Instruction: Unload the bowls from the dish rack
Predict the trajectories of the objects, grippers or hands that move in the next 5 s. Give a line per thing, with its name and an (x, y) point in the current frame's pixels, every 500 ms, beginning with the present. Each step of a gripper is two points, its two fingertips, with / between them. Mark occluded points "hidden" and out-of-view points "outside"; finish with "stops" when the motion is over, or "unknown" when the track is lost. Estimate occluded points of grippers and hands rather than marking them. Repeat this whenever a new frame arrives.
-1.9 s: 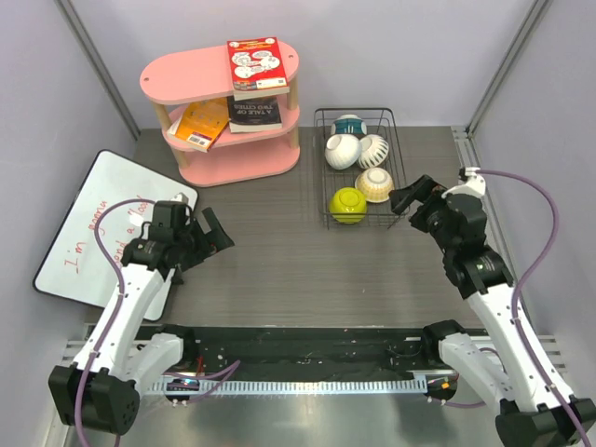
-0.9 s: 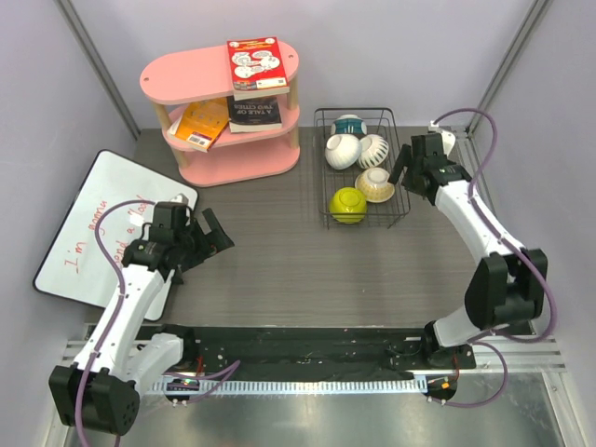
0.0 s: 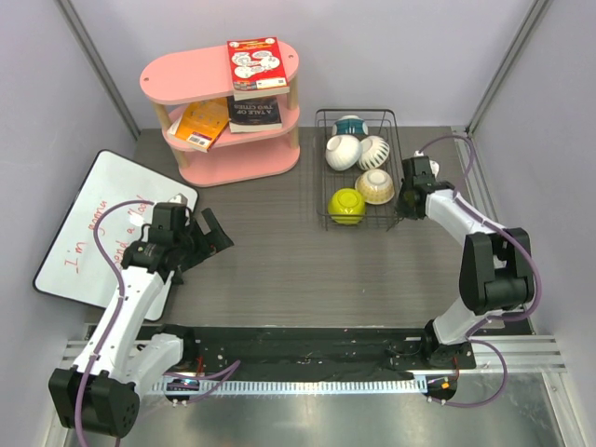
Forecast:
black wire dish rack: (359, 169) (371, 185) (376, 206) (376, 207) (376, 207) (376, 207) (372, 209) (358, 221) (340, 232) (327, 235) (319, 236)
teal bowl with white inside: (349, 130) (368, 144) (381, 164) (381, 165) (381, 165) (380, 165) (377, 166) (360, 177) (333, 185) (319, 187) (311, 188)
plain white bowl: (343, 152) (358, 167) (368, 186) (368, 186) (368, 186) (367, 186) (363, 188) (348, 201) (325, 212) (312, 215) (303, 216)
white bowl with dark stripes: (372, 153) (389, 169) (398, 194) (399, 195) (399, 195) (398, 195) (394, 196) (380, 207) (358, 214) (344, 216) (336, 217)
cream and yellow patterned bowl: (374, 186) (387, 206) (389, 232) (389, 233) (389, 233) (389, 233) (385, 235) (373, 246) (357, 254) (345, 257) (337, 257)
lime green bowl: (346, 206) (355, 224) (352, 244) (352, 245) (352, 245) (351, 245) (348, 247) (335, 261) (322, 275) (311, 279) (302, 280)
robot's left gripper: (204, 258)/(231, 242) (204, 258)/(231, 242) (213, 245)/(242, 231) (250, 215)/(282, 210) (297, 198)/(329, 201) (312, 205)/(339, 208) (317, 223)/(325, 224) (308, 245)/(308, 245) (292, 261)/(293, 261) (281, 264)/(281, 264) (247, 266)/(272, 262)
robot's right gripper: (401, 214)/(405, 215) (410, 235)/(413, 235) (406, 265)/(408, 266) (395, 257)/(412, 268) (395, 255)/(415, 268) (397, 253)/(418, 266) (397, 255)/(416, 267) (397, 253)/(415, 265) (382, 244)/(393, 251) (369, 245)/(380, 251) (363, 243)/(386, 253)

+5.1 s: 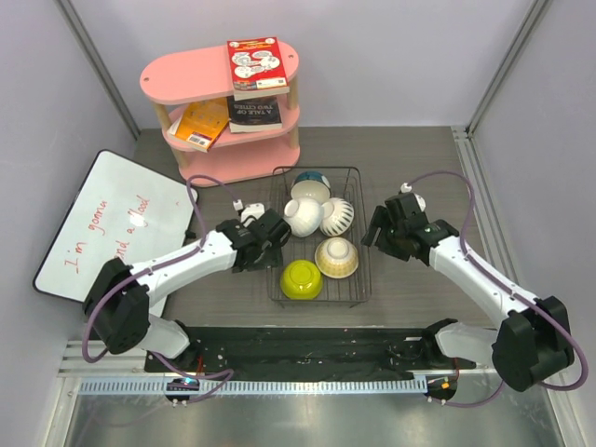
teal bowl with white inside: (310, 188) (309, 188) (308, 188) (307, 188) (305, 188) (308, 189) (306, 178) (340, 163) (383, 188) (385, 220) (379, 231)
robot's left gripper: (244, 266)/(272, 262) (223, 255)/(255, 247) (212, 252)/(246, 243) (207, 259)/(241, 251) (209, 261)/(242, 254) stops
robot's right gripper: (365, 241)/(388, 251) (346, 193)/(376, 193) (307, 194)/(333, 186) (309, 190)/(330, 180) (322, 185)/(325, 184) (327, 186)/(330, 184) (326, 170)/(329, 169) (350, 162)/(353, 161) (426, 184)/(430, 184) (406, 223)/(409, 224) (399, 237)/(402, 237)

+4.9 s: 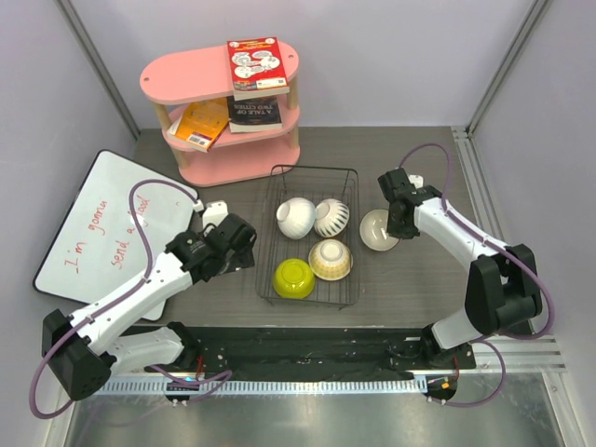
robot's left gripper: (210, 265)/(244, 258) (210, 265)/(244, 258) (210, 266)/(244, 259) (214, 250)/(249, 245) (248, 219)/(282, 228) (268, 216)/(298, 234) (280, 214)/(307, 233) (282, 214)/(310, 232) (284, 220)/(310, 238) (284, 219)/(309, 236) (283, 215)/(308, 231)
robot's right gripper: (400, 236)/(403, 237) (399, 240)/(402, 240) (396, 238)/(409, 240) (397, 226)/(422, 232) (394, 221)/(420, 227) (389, 228)/(413, 233) (395, 223)/(419, 228) (399, 225)/(423, 230) (400, 226)/(424, 231) (403, 224)/(427, 229) (405, 224)/(429, 229)

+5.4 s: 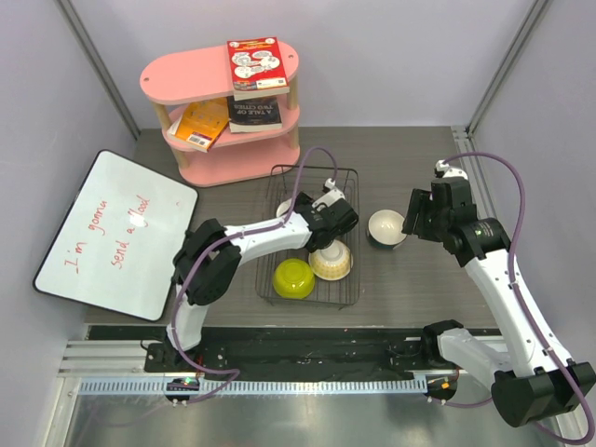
plain white bowl: (295, 218) (294, 214) (296, 215) (298, 218) (325, 215) (340, 217) (345, 219) (364, 218) (395, 217) (390, 223) (387, 224)
robot's left gripper: (283, 217)/(302, 230) (282, 215)/(302, 227) (282, 214)/(305, 225) (286, 226)/(308, 225) (324, 235)/(337, 224) (333, 227)/(342, 216) (328, 239)/(337, 229) (291, 230)/(306, 220) (276, 236)/(295, 227) stops
robot's right gripper: (405, 223)/(429, 228) (404, 224)/(427, 229) (403, 224)/(426, 229) (380, 223)/(407, 230) (356, 221)/(378, 229) (347, 224)/(359, 228) (350, 227)/(353, 228) (381, 218)/(384, 219) (416, 224)/(419, 226) (410, 229)/(413, 230) (402, 229)/(409, 231)

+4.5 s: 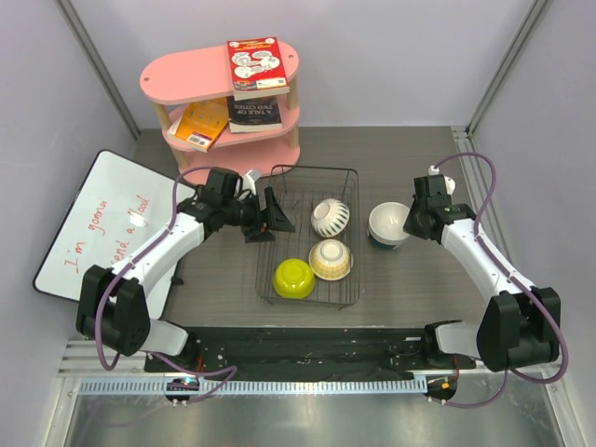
robot's left gripper: (276, 238)/(294, 229) (277, 240)/(294, 231) (278, 239)/(295, 230) (278, 239)/(295, 229) (278, 240)/(295, 230) (275, 215)/(298, 213) (288, 230)/(314, 245) (295, 221)/(321, 240) (317, 211)/(342, 231) (321, 215)/(345, 235) (323, 212)/(343, 229)
robot's right gripper: (410, 229)/(413, 230) (402, 229)/(409, 231) (398, 222)/(414, 228) (405, 231)/(408, 232) (400, 231)/(411, 235) (406, 224)/(427, 232) (407, 227)/(427, 235) (403, 235)/(424, 243) stops

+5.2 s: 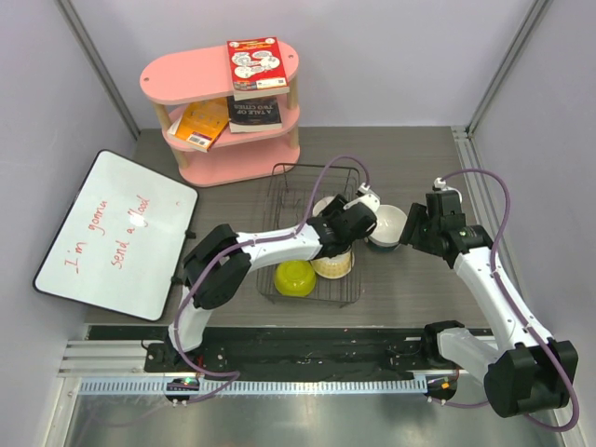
white bowl with dark stripes: (330, 214) (327, 216) hidden (293, 186) (310, 194) (330, 199) (331, 198) (330, 202) (329, 207) (328, 211) (345, 211)
robot's left gripper: (324, 214)/(338, 226) (321, 215)/(335, 227) (318, 209)/(334, 220) (292, 191)/(310, 193) (299, 206)/(311, 198) (322, 195)/(325, 184) (319, 201)/(323, 191) (318, 207)/(322, 196) (317, 212)/(321, 202) (316, 216)/(320, 206) (314, 222)/(320, 212)
robot's right gripper: (402, 238)/(422, 245) (401, 238)/(421, 245) (401, 238)/(421, 245) (401, 237)/(421, 244) (383, 208)/(403, 216) (357, 208)/(375, 215) (354, 209)/(373, 215) (348, 211)/(366, 218) (344, 211)/(355, 215) (340, 216)/(341, 216) (354, 219)/(356, 219)

